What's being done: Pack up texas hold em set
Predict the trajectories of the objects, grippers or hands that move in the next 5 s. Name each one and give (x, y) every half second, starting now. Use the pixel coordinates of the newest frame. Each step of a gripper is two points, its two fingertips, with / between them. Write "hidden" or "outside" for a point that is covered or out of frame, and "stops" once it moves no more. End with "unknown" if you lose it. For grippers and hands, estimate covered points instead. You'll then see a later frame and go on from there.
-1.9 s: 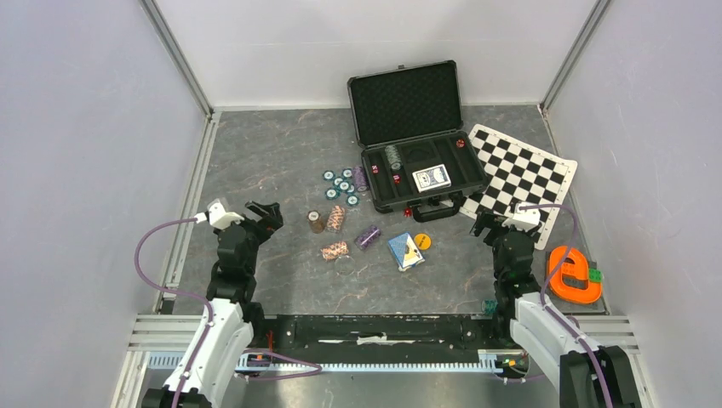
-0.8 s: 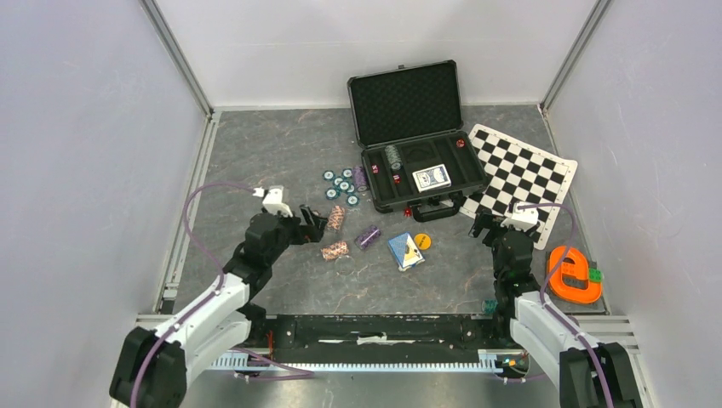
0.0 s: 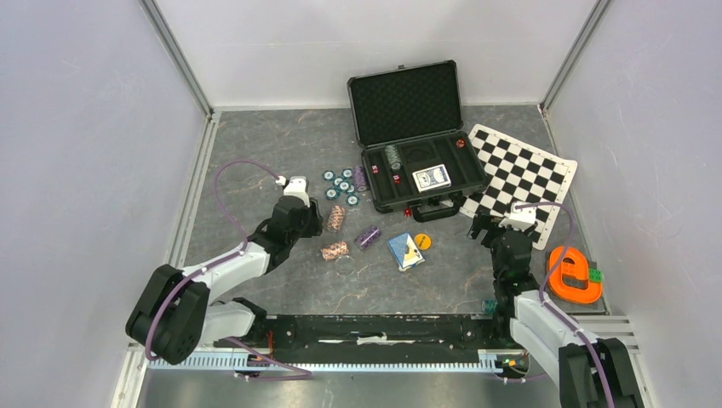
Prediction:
brown poker chip stack: hidden hidden (350, 206) (368, 211) (371, 210) hidden hidden hidden hidden hidden hidden
robot's left gripper: (307, 218)/(320, 218) (301, 216)/(314, 216) (338, 197)/(348, 197) (361, 206)/(369, 206) (363, 205)/(371, 204) (311, 175)/(331, 170) (301, 202)/(321, 194) stops
robot's right gripper: (475, 216)/(506, 221) (458, 205)/(488, 204) (385, 215)/(402, 191) (362, 218)/(375, 191) (361, 213)/(367, 202) (380, 196)/(390, 188) (373, 151)/(384, 146) (366, 148)/(377, 143) (370, 157)/(381, 153) (366, 162)/(386, 156) (366, 157)/(386, 150)

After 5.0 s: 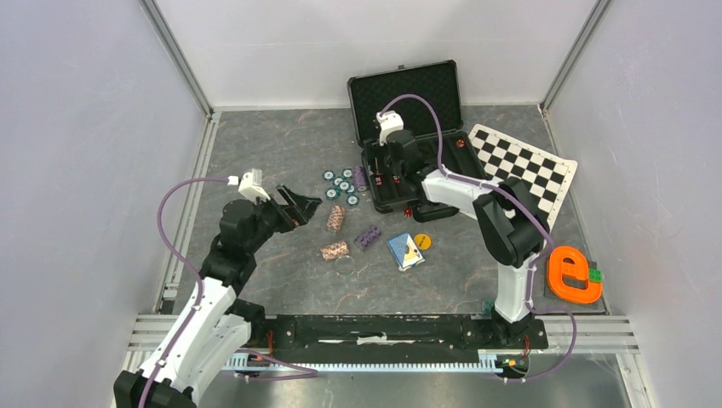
purple poker chip stack: (368, 237) (368, 237) (368, 237) (369, 235) (373, 227) (378, 219) (393, 212) (401, 206) (402, 204) (399, 206) (410, 212)
robot's left gripper: (299, 206)/(319, 199) (312, 238)/(340, 238) (324, 237)/(353, 245) (352, 230)/(373, 240) (362, 236)/(375, 243) (368, 231)/(378, 235) (390, 225)/(396, 225) (400, 214)/(403, 212) (402, 212)/(404, 211) (394, 207)/(397, 204) (354, 201)/(370, 199)
robot's right gripper: (367, 159)/(387, 152) (368, 186)/(392, 175) (391, 211)/(420, 203) (433, 204)/(466, 203) (435, 213)/(467, 212) (405, 227)/(428, 222) (399, 223)/(413, 216) (393, 226)/(403, 218) (393, 220)/(395, 217) (393, 223)/(397, 219) (401, 193)/(412, 191)

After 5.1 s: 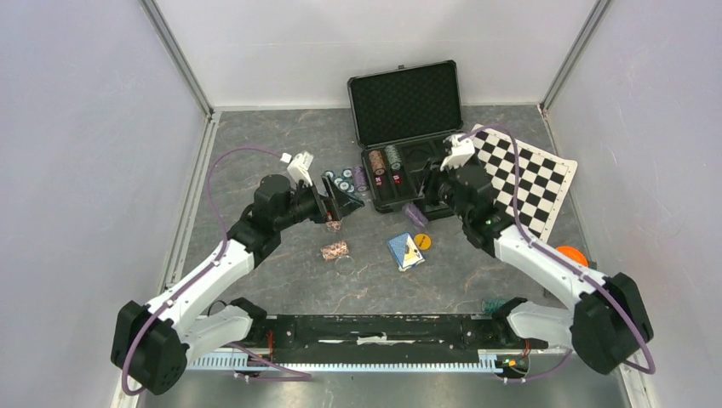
purple poker chip stack: (415, 214) (447, 226) stops
red die: (396, 178) (396, 178) (396, 178) (396, 178) (397, 180) (398, 183) hidden (402, 194) (402, 194) hidden hidden
robot's left gripper: (344, 204)/(363, 203) (330, 212)/(353, 211) (320, 220)/(345, 221) (315, 220)/(340, 222) stops
robot's right gripper: (412, 172)/(420, 171) (408, 196)/(428, 189) (405, 178)/(414, 175) (394, 168)/(395, 168) (394, 172)/(394, 172) (397, 183)/(397, 183) (398, 180)/(399, 179) (381, 177)/(381, 177) (375, 169)/(375, 169) (374, 171)/(374, 171) (381, 173)/(381, 173)

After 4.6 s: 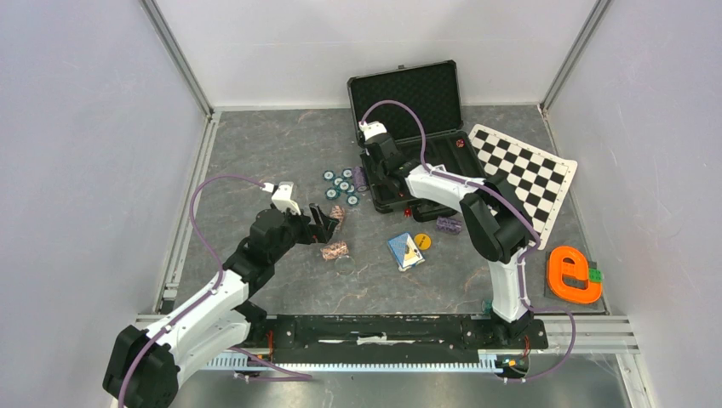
purple poker chip stack: (449, 224) (449, 224) (449, 224) (449, 224) (449, 224) (449, 224) hidden hidden hidden (414, 186) (398, 173)
robot's right gripper: (374, 171)/(374, 171) (384, 173)/(384, 173) (381, 174)/(381, 174) (381, 183)/(381, 183) (381, 188)/(390, 184) (416, 200)/(439, 187) (431, 234)/(456, 218) (442, 233)/(452, 227) (439, 226)/(449, 220) (410, 186)/(421, 181) (397, 181)/(407, 177)

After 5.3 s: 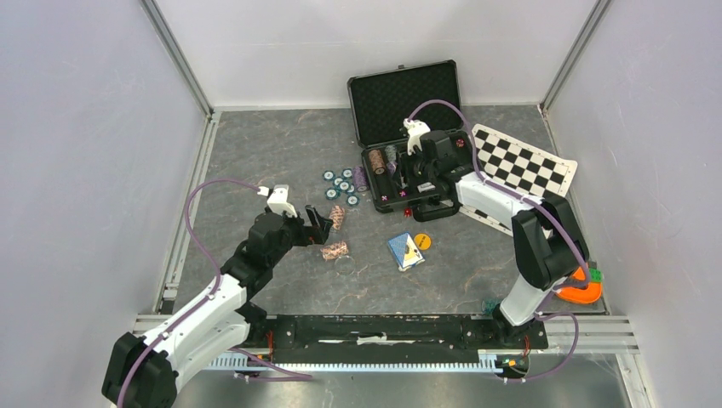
robot's left gripper: (304, 219)/(330, 220) (304, 219)/(330, 220) (304, 219)/(330, 220) (304, 219)/(330, 220) (305, 219)/(331, 220) (305, 220)/(331, 220) (306, 220)/(332, 221) (310, 221)/(336, 215) (339, 187)/(358, 179) (345, 179)/(360, 171) (351, 180)/(363, 173)
robot's right gripper: (395, 176)/(405, 173) (397, 181)/(407, 178) (394, 178)/(413, 174) (409, 183)/(410, 182) (408, 188)/(408, 188) (404, 184)/(405, 184) (403, 185)/(407, 183) (411, 179)/(420, 177) (418, 183)/(427, 181) stops

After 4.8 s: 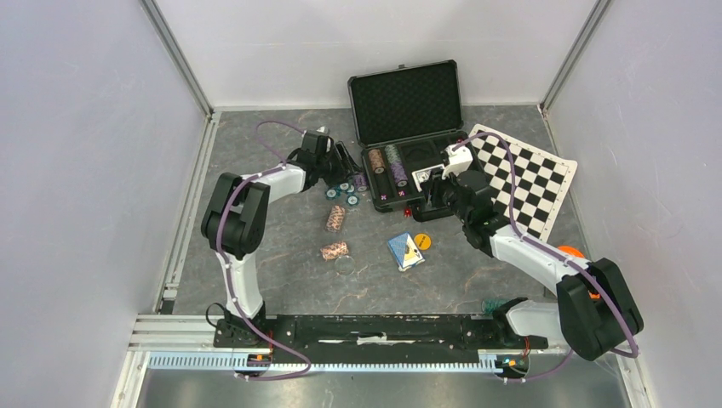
purple poker chip stack: (360, 179) (360, 180) (359, 185) (368, 186) (378, 187) (381, 179) (382, 179) (382, 182) hidden hidden hidden
robot's left gripper: (349, 179)/(362, 172) (354, 180)/(366, 173) (356, 181)/(363, 177) (357, 169)/(366, 164) (376, 181)/(385, 178) (377, 169)/(387, 167) (378, 172)/(387, 170) (371, 176)/(390, 171) (384, 178)/(386, 178) (388, 188)/(388, 188) (386, 184)/(386, 184)

